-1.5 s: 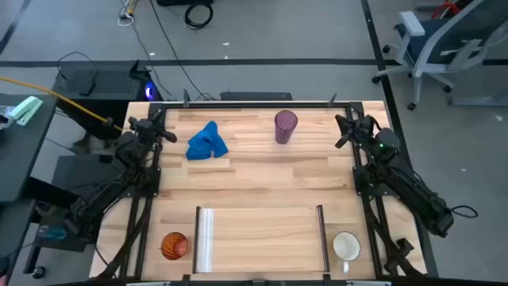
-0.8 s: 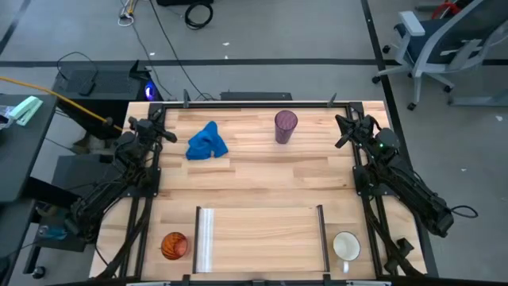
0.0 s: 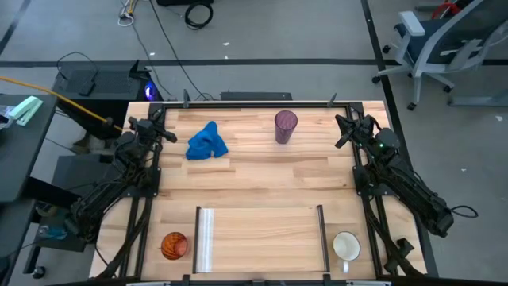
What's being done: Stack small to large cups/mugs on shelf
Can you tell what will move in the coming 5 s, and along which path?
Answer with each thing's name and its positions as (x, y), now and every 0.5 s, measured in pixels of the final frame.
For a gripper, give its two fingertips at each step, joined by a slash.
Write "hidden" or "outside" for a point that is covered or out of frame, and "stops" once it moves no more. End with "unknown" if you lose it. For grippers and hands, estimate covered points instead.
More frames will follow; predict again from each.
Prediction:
robot's right gripper: (336, 115)/(336, 115) (336, 115)/(336, 115) (336, 115)/(336, 115) (336, 115)/(336, 115) (336, 115)/(336, 115) (336, 115)/(336, 115) (336, 115)/(336, 115) (336, 114)/(337, 113) (354, 88)/(354, 88) (307, 71)/(307, 70) (291, 102)/(291, 101)

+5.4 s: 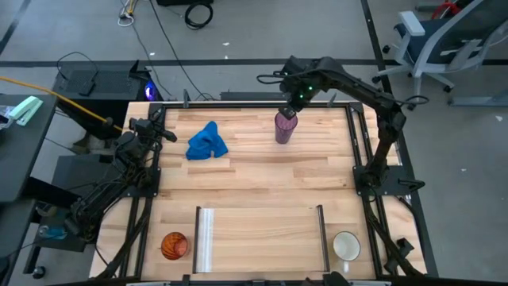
purple plastic cup: (285, 126) (285, 126) (285, 126) (285, 126) (285, 126) (286, 128) (285, 133) (301, 164) (300, 178) (297, 184) (295, 182)
robot's right gripper: (292, 110)/(292, 109) (295, 115)/(298, 113) (293, 117)/(297, 114) (293, 122)/(296, 119) (292, 121)/(294, 119) (293, 119)/(294, 119) (291, 118)/(291, 118) (311, 157)/(311, 157) (304, 167)/(304, 167) (300, 175)/(300, 175) (301, 171)/(301, 170)

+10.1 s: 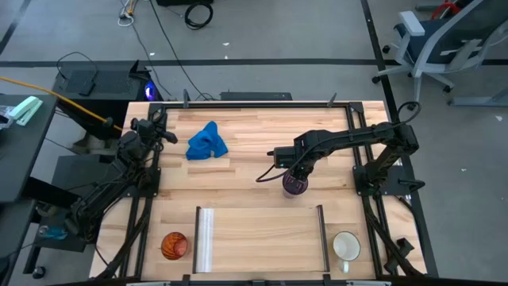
robot's right gripper: (298, 177)/(299, 174) (298, 177)/(299, 174) (304, 168)/(306, 165) (335, 176)/(338, 174) (353, 217)/(357, 215) (354, 234)/(357, 232) (358, 238)/(361, 236) (356, 239)/(359, 237) stops

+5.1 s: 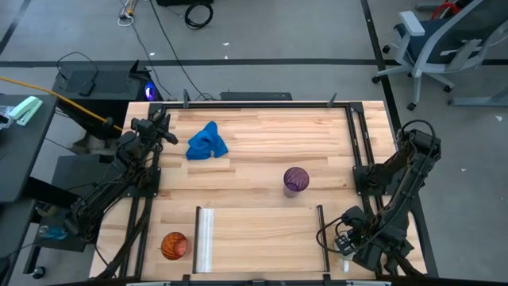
white mug: (346, 248) (347, 243) (355, 233) (349, 210) (341, 190) (322, 154) (296, 126) (252, 144) (240, 163) (236, 168) (237, 173)
robot's right gripper: (354, 238)/(356, 236) (356, 234)/(357, 234) (365, 223)/(366, 223) (356, 211)/(356, 211) (353, 188)/(353, 188) (344, 152)/(344, 152) (310, 111)/(310, 111) (260, 128)/(260, 128) (243, 152)/(243, 152) (240, 157)/(240, 157) (242, 162)/(242, 162)

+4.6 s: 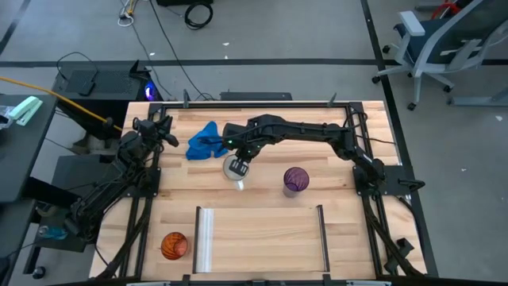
white mug: (236, 169) (238, 173) (239, 176) (239, 176) (241, 179) stops
robot's right gripper: (241, 158)/(241, 158) (242, 164)/(242, 164) (244, 164)/(244, 164) (243, 164)/(243, 164) (245, 168)/(245, 168) (246, 171)/(247, 170) (245, 171)/(247, 168) (246, 164)/(248, 161) (288, 134)/(291, 131) (318, 160)/(321, 157) (307, 176)/(309, 173)

